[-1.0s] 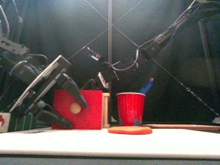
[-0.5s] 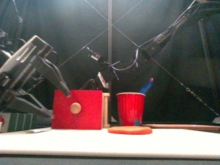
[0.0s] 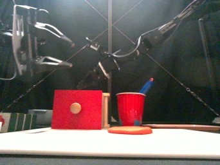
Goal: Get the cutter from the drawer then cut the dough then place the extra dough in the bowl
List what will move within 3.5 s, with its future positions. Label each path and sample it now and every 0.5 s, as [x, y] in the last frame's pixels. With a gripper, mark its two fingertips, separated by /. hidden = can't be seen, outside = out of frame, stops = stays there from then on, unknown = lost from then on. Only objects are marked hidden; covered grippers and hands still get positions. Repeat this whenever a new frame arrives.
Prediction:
robot's left gripper: [65, 62]/[66, 38] [58, 41]/[52, 20] [55, 40]/[50, 21] [54, 44]/[50, 26] [54, 46]/[50, 28] [53, 50]/[50, 32] [53, 52]/[50, 34] [53, 52]/[50, 35]
robot's right gripper: [79, 82]/[79, 82] [85, 77]/[87, 79] [87, 88]/[90, 91] [83, 92]/[87, 95] [81, 88]/[85, 91] [78, 90]/[82, 93] [77, 95]/[80, 96] [89, 70]/[89, 71]

